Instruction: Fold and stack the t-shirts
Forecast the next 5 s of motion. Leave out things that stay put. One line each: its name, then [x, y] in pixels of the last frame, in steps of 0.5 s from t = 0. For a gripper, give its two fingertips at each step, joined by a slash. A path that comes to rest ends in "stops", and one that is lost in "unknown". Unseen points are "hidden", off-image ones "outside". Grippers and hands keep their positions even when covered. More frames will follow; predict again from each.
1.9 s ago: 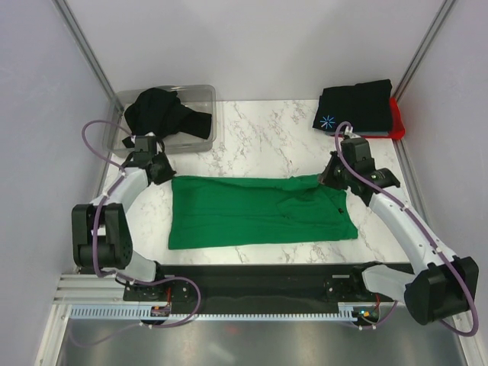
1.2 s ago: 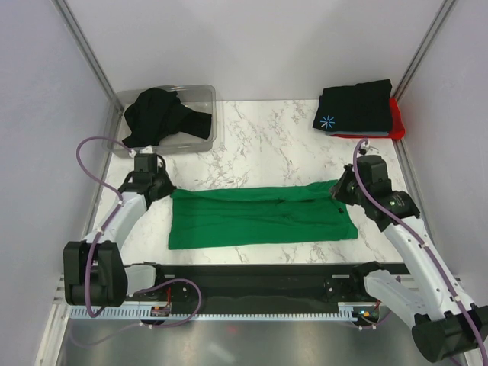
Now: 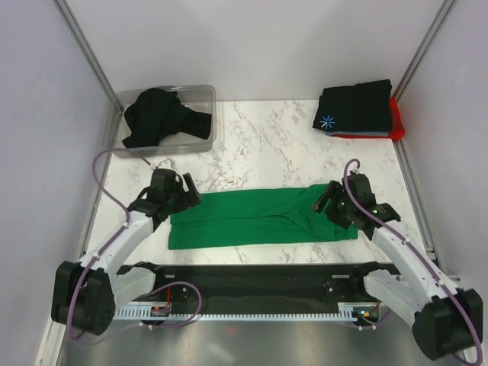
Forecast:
green t-shirt: [262, 217] [257, 212] [238, 196] [251, 187] [256, 183] stops
robot's left gripper: [179, 204]/[199, 197] [186, 214]/[206, 208] [201, 233]/[219, 223] [243, 238]/[261, 230] [251, 229]/[270, 220] [220, 228]/[239, 220] [208, 249]/[228, 242] [216, 252]/[233, 245] [219, 250]/[234, 244] [221, 250]/[233, 244] [224, 249]/[230, 246]
robot's right gripper: [311, 207]/[328, 217] [298, 202]/[313, 212] [273, 148]/[287, 155] [257, 123]/[269, 131] [258, 119]/[274, 126] [281, 170]/[301, 175] [279, 247]/[295, 250] [283, 247]/[285, 247] [280, 246]/[292, 248] [281, 250]/[285, 251] [283, 251]/[283, 251]

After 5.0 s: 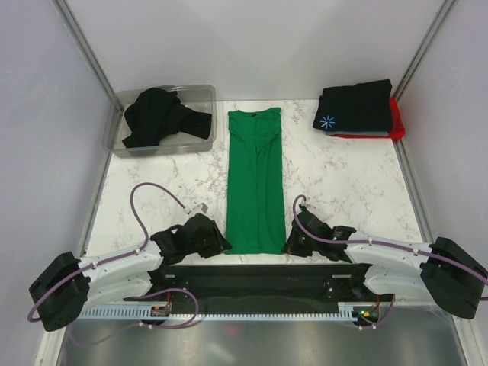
green t-shirt: [255, 182] [255, 184] [256, 190] [256, 181] [255, 168] stops
robot's left gripper: [224, 249]/[230, 246] [229, 249]/[229, 249] [233, 253]/[233, 253] [236, 230]/[236, 230] [227, 191]/[227, 191] [227, 176]/[227, 176] [231, 161]/[236, 159] [221, 154]/[232, 149] [214, 208]/[224, 203] [217, 208]/[225, 204] [222, 214]/[229, 211]
robot's right gripper: [283, 251]/[283, 251] [283, 251]/[283, 251] [286, 259]/[286, 259] [284, 231]/[284, 231] [291, 189]/[291, 189] [285, 175]/[285, 175] [274, 158]/[287, 160] [285, 151]/[301, 154] [283, 207]/[296, 211] [283, 210]/[285, 210] [283, 210]/[283, 210]

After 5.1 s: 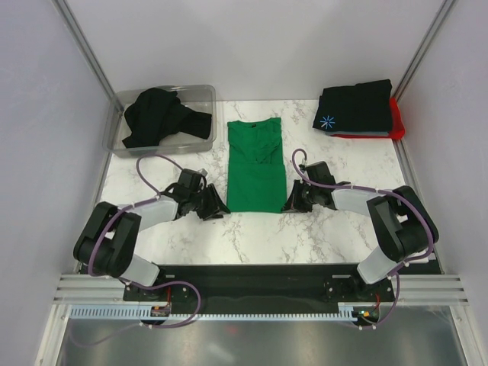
green t-shirt: [255, 166] [255, 166] [257, 180] [258, 202] [261, 208] [260, 208] [257, 204] [254, 197] stops
robot's left gripper: [223, 215]/[229, 211] [228, 211]/[230, 210] [233, 216]/[233, 216] [236, 242]/[236, 242] [231, 229]/[231, 229] [224, 209]/[224, 209] [220, 182]/[220, 182] [216, 170]/[232, 161] [234, 198]/[249, 193] [243, 215]/[255, 211] [223, 189]/[240, 189]
robot's right gripper: [283, 210]/[283, 210] [283, 210]/[283, 210] [288, 214]/[288, 214] [303, 224]/[303, 224] [309, 220]/[309, 220] [300, 198]/[300, 198] [287, 174]/[287, 174] [279, 153]/[300, 158] [264, 198]/[276, 201] [276, 215]/[287, 219] [278, 183]/[297, 187]

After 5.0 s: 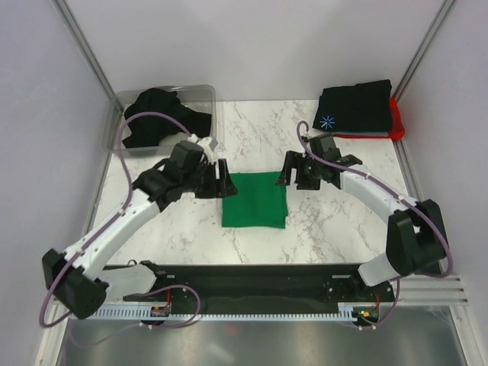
green t-shirt: [255, 200] [255, 200] [253, 200] [275, 184] [312, 139] [326, 112] [339, 103] [345, 106] [352, 104] [355, 107] [359, 106]
robot's left gripper: [220, 192]/[237, 192] [184, 212]/[202, 212] [174, 214]/[191, 212] stops
robot's right gripper: [278, 183]/[297, 187] [277, 180]/[292, 185] [275, 180]/[275, 180] [298, 157]/[298, 157] [326, 111]/[326, 111] [338, 85]/[338, 85] [355, 74]/[355, 74] [357, 81]/[357, 81] [377, 78]/[377, 78] [378, 89]/[378, 89] [377, 81]/[397, 90]

